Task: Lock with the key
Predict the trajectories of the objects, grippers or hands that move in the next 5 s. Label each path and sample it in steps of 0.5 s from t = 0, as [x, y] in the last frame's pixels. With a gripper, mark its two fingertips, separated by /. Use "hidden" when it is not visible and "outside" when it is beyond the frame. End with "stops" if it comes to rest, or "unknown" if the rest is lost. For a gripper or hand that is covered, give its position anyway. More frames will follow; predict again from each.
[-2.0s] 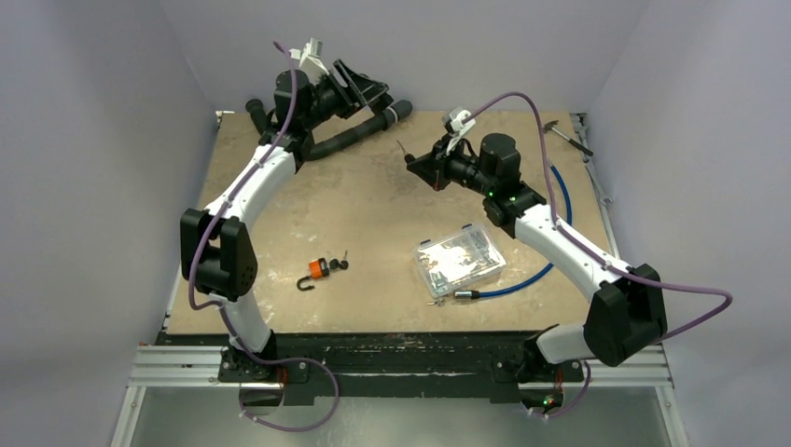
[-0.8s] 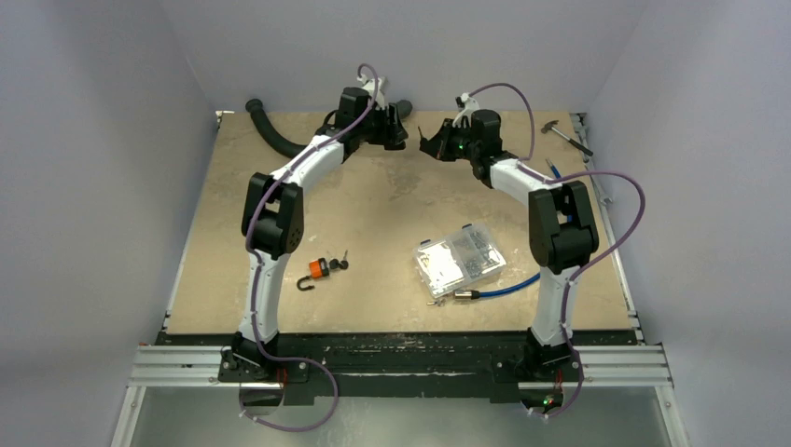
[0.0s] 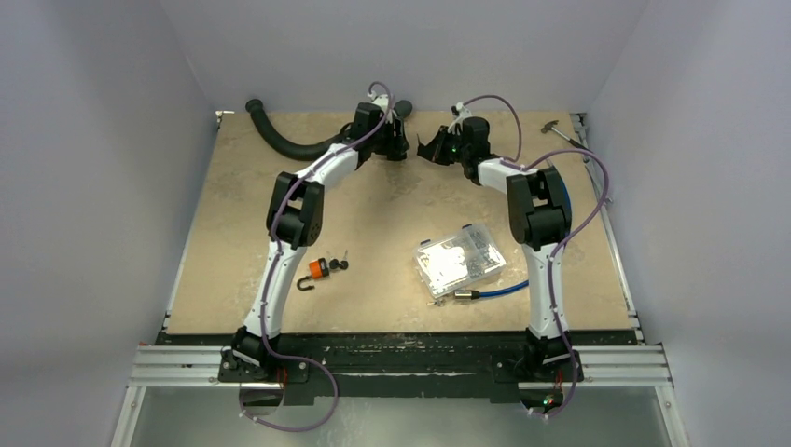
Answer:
robot's left gripper: [394, 144]/[409, 145] [393, 143]/[408, 144] [394, 143]/[409, 144] [391, 144]/[410, 146] [390, 143]/[414, 145] [388, 132]/[415, 134] [381, 124]/[408, 126] [338, 124]/[365, 127] [285, 159]/[313, 175] [289, 228]/[305, 255] [311, 256]/[319, 286]
robot's right gripper: [419, 152]/[419, 152] [418, 151]/[418, 151] [417, 155]/[418, 155] [418, 155]/[418, 155] [418, 157]/[418, 158] [417, 157]/[420, 158] [413, 156]/[426, 161] [412, 152]/[432, 156] [419, 150]/[440, 143] [428, 168]/[449, 157] [430, 170]/[452, 159]

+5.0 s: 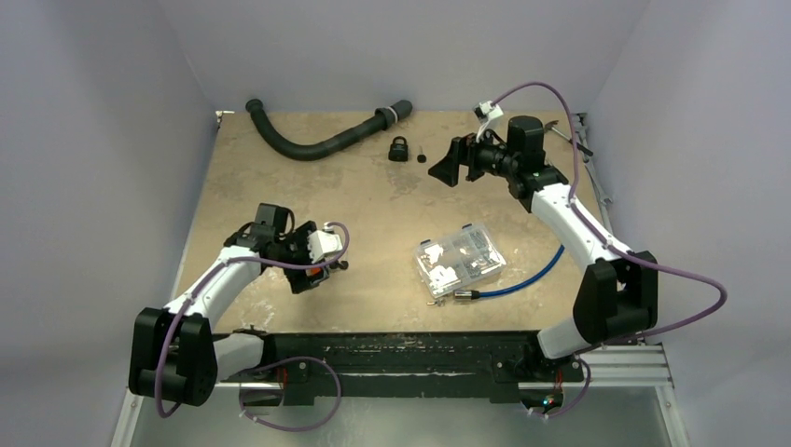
orange padlock: [315, 272] [315, 272] [315, 272] [318, 267] [333, 252] [349, 239] [345, 233] [336, 232] [365, 243] [377, 248] [376, 246]
pair of keys on a ring: [339, 263] [339, 263] [339, 263] [342, 260] [355, 245] [370, 230] [366, 225] [358, 224] [388, 235] [398, 239] hidden
robot's left gripper: [311, 255]/[319, 285] [313, 250]/[321, 279] [316, 260]/[321, 279] [318, 264]/[321, 277] [337, 235]/[340, 247] [364, 234]/[368, 243] [328, 212]/[338, 220] [338, 228]/[347, 236] [370, 239]/[376, 243] [385, 245]/[389, 248] [387, 247]/[390, 249]
robot's right gripper: [430, 170]/[452, 159] [430, 174]/[452, 163] [431, 175]/[452, 164] [431, 176]/[453, 164] [437, 196]/[455, 171] [425, 229]/[430, 190] [421, 230]/[428, 193] [420, 233]/[426, 196] [399, 252]/[396, 221] [388, 262]/[382, 236] [385, 248]/[384, 243]

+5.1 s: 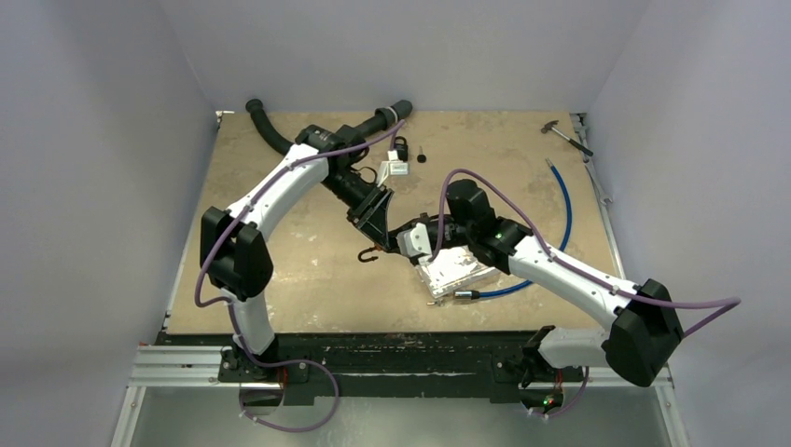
orange padlock: [376, 246] [382, 242] [390, 229] [392, 226] [392, 221] [397, 213] [403, 207] [406, 204] [408, 199] stops
robot's left gripper: [386, 246]/[390, 249] [362, 193]/[371, 209] [371, 200]/[377, 225] [376, 213]/[379, 230] [380, 224]/[380, 225] [384, 218]/[384, 219] [389, 211]/[390, 212] [393, 208]/[393, 209] [393, 202]/[394, 203] stops
robot's right gripper: [385, 248]/[383, 240] [388, 244]/[387, 235] [397, 233]/[397, 224] [396, 231]/[397, 222] [396, 226]/[396, 217] [402, 228]/[405, 199] [403, 229]/[405, 206] stops

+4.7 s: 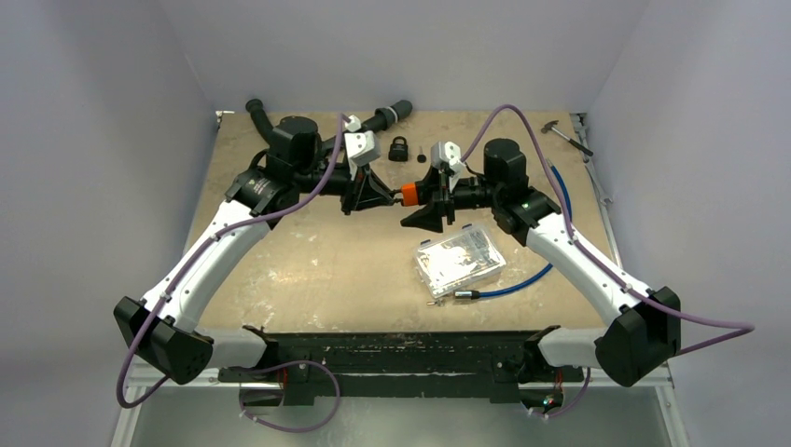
orange padlock: [409, 194] [407, 198] [409, 197] [410, 196] [411, 193] [411, 190] [411, 188] [409, 188] [407, 185] [403, 184] [395, 183]
robot's right gripper: [401, 224]/[400, 206] [400, 224]/[399, 210] [401, 220]/[400, 211] [401, 217]/[401, 208] [402, 217]/[402, 208] [402, 215]/[401, 206] [401, 209]/[401, 200] [400, 210]/[400, 201] [397, 204]/[397, 196] [397, 202]/[397, 194] [403, 205]/[403, 178]

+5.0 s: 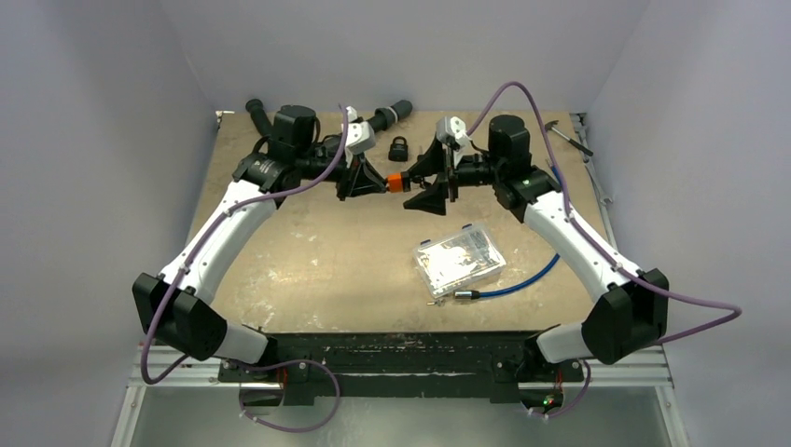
orange padlock: [394, 183] [391, 193] [393, 193] [395, 181] [399, 139] [393, 128] [387, 123] [385, 125] [385, 127] stops
pair of keys on a ring: [420, 184] [414, 199] hidden hidden hidden hidden hidden hidden [398, 143] stops
robot's left gripper: [387, 187]/[387, 188] [383, 196]/[383, 197] [386, 197]/[386, 197] [388, 181]/[391, 196] [372, 126]/[388, 138] [380, 121]/[392, 114] [387, 116]/[393, 109] [387, 119]/[391, 114] [387, 121]/[392, 118] stops
robot's right gripper: [405, 204]/[405, 177] [416, 206]/[417, 183] [406, 214]/[406, 192] [401, 201]/[401, 194] [401, 151]/[405, 144] [399, 123]/[404, 117] [383, 133]/[389, 126] [381, 132]/[388, 125] [380, 160]/[393, 141] [392, 159]/[402, 143] [397, 149]/[401, 141]

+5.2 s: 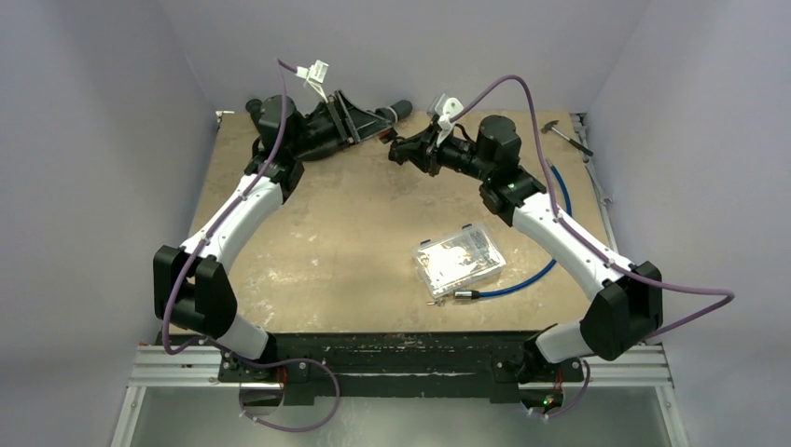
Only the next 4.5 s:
orange padlock: [386, 132] [381, 127] [365, 108] [369, 139] [393, 185] [397, 192] stops
pair of keys on a ring: [398, 146] [399, 149] [402, 165] [421, 163] [423, 167] [422, 181] [422, 183] [423, 183] [419, 191] [418, 194]
robot's left gripper: [386, 126]/[391, 123] [384, 124]/[389, 121] [363, 102]/[369, 97] [367, 132]/[377, 130] [393, 181]/[403, 181] [396, 193]/[407, 193] [396, 187]/[407, 186] [396, 186]/[407, 186] [393, 185]/[411, 185] [384, 189]/[410, 189]
robot's right gripper: [396, 148]/[398, 145] [398, 146]/[398, 146] [403, 161]/[403, 161] [421, 157]/[421, 157] [425, 161]/[425, 161] [420, 176]/[420, 176] [421, 178]/[421, 178] [421, 178]/[421, 178] [421, 183]/[422, 183] [413, 176]/[431, 178]

